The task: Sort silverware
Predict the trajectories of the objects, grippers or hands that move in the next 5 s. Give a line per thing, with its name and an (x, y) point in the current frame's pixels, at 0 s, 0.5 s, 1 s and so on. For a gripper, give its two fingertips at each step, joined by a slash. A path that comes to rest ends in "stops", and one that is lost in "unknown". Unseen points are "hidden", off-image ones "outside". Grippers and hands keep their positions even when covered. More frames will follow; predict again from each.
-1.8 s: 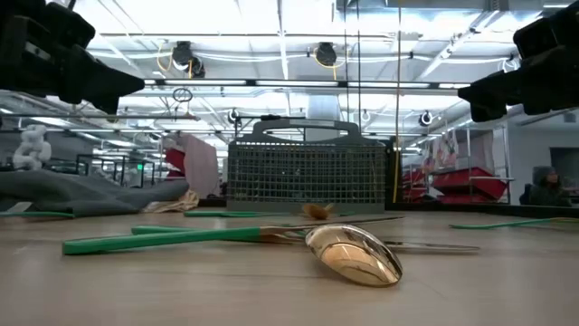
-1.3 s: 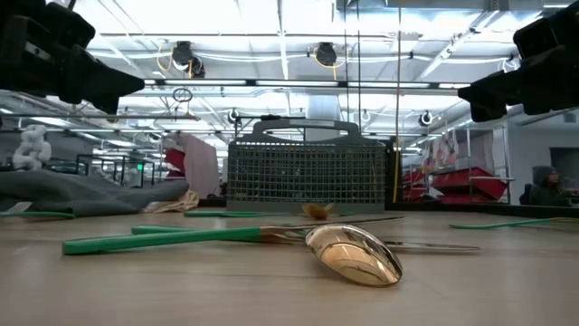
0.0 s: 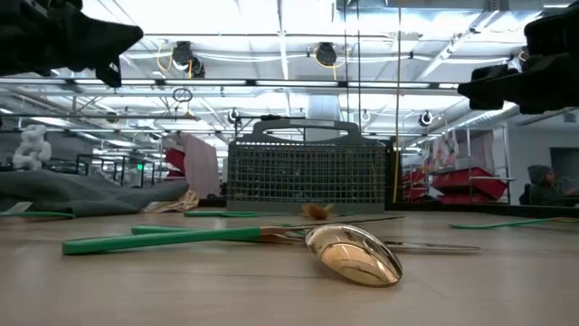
green-handled gold spoon: (16, 216) (16, 216) (16, 216) (16, 216) (16, 216) (16, 216) (16, 216) (16, 216) (17, 213) (43, 192) (216, 60)
robot's left gripper: (140, 23)/(139, 23) (145, 11)/(145, 11) (163, 13)/(163, 12) (122, 135)/(120, 133) (46, 149)/(52, 145) (20, 148)/(30, 142) outside/(29, 175) outside outside (43, 189)/(45, 189) (228, 40)/(229, 39)
robot's right gripper: (480, 88)/(460, 89) outside/(468, 8) outside outside/(474, 13) (469, 81)/(451, 94) (473, 97)/(449, 111) stops

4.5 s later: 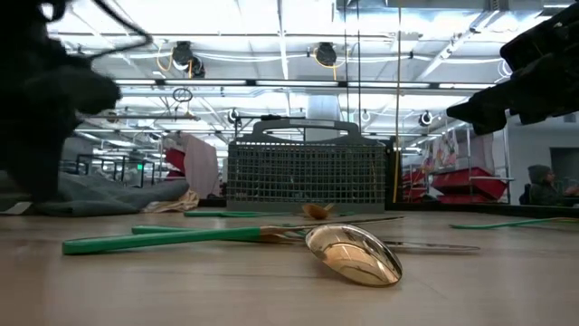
green-handled gold spoon: (43, 192) (216, 60) (238, 32) (259, 16) (274, 57) (277, 114) (277, 125) (277, 136) (280, 147) (295, 159) (295, 172)
robot's left gripper: (43, 189)/(45, 189) (228, 40)/(229, 39) outside outside (263, 56)/(263, 57) (272, 109)/(272, 109) (263, 121)/(263, 121) (263, 125)/(260, 126) (265, 122)/(259, 125) (286, 21)/(285, 27) outside
robot's right gripper: (472, 100)/(448, 113) (472, 98)/(448, 112) (472, 96)/(448, 111) (470, 91)/(447, 109) (470, 91)/(447, 110) (469, 91)/(448, 111) (469, 90)/(448, 111) (469, 90)/(448, 111) (469, 91)/(448, 111) (451, 67)/(438, 89) (452, 120)/(440, 135)

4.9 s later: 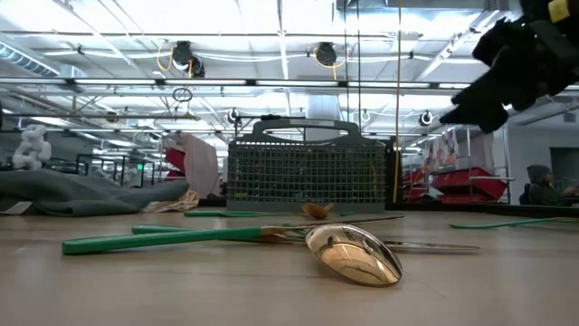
green-handled gold fork: (523, 224) (523, 224) (523, 224) (479, 191) (410, 114) (390, 100) (372, 134) (364, 161) (365, 166) stops
robot's right gripper: (451, 107)/(440, 124) (527, 198)/(497, 195) (556, 255)/(532, 248) (480, 212)/(480, 211) (404, 106)/(404, 106) (400, 94)/(400, 94) (382, 126)/(382, 126) (387, 143)/(380, 139) (390, 104)/(378, 92) (353, 55)/(353, 60) (290, 162)/(285, 160)

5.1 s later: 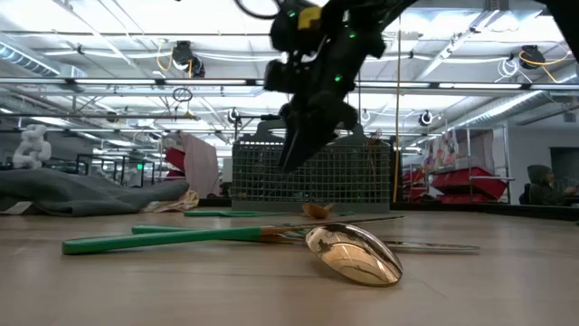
green-handled gold fork: (277, 213) (280, 207) (282, 202) (289, 158) (324, 97) (318, 97) (341, 99) (365, 101) (384, 119) (385, 118) (383, 107)
robot's left gripper: outside outside outside outside (175, 1)/outside (173, 3)/(173, 1) stops
robot's right gripper: (283, 172)/(278, 169) (289, 218)/(285, 213) (291, 222)/(291, 222) (298, 154)/(298, 154) (330, 94)/(330, 94) (323, 94)/(323, 94) (380, 76)/(380, 76) (382, 89)/(382, 89) (395, 102)/(395, 102) (395, 99)/(395, 99) (394, 89)/(394, 89)

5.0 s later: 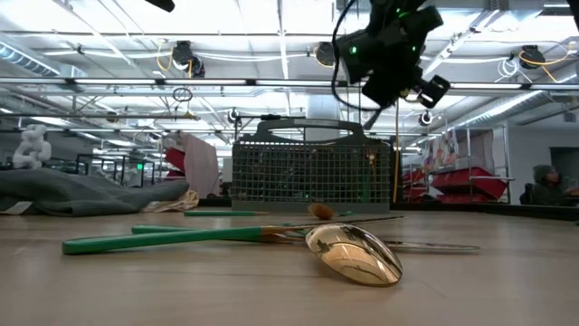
green-handled gold fork: (383, 107) (381, 112) (381, 122) (382, 131) (372, 160) (368, 169) stops
robot's left gripper: (173, 4)/(173, 3) (173, 4)/(174, 3) (172, 6)/(172, 4) (172, 6)/(172, 4) (172, 6)/(172, 4) (155, 10)/(152, 5) (24, 84)/(4, 78) outside outside outside outside
robot's right gripper: (394, 89)/(394, 89) (396, 87)/(396, 87) (386, 106)/(386, 106) (388, 114)/(388, 114) (392, 119)/(383, 116) (382, 74)/(375, 64) (391, 42)/(389, 34) (391, 42)/(389, 35) (390, 44)/(388, 37) stops

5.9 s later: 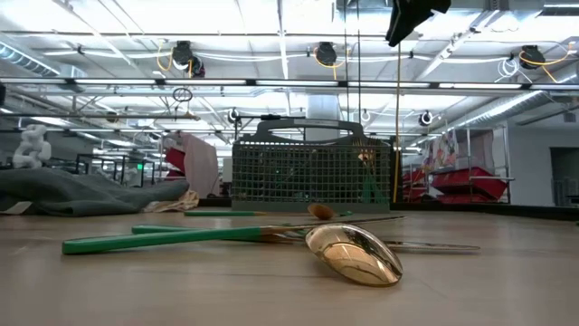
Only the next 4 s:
green-handled gold fork: hidden hidden hidden hidden hidden hidden (16, 188) (160, 58) (278, 11)
robot's left gripper: outside outside outside outside outside outside (33, 176)/(32, 176) outside outside
robot's right gripper: (390, 47)/(387, 42) (389, 48)/(387, 43) (389, 48)/(387, 44) (389, 48)/(387, 44) (389, 48)/(387, 45) (391, 48)/(389, 46) (390, 48)/(390, 44) (412, 15)/(419, 10) outside

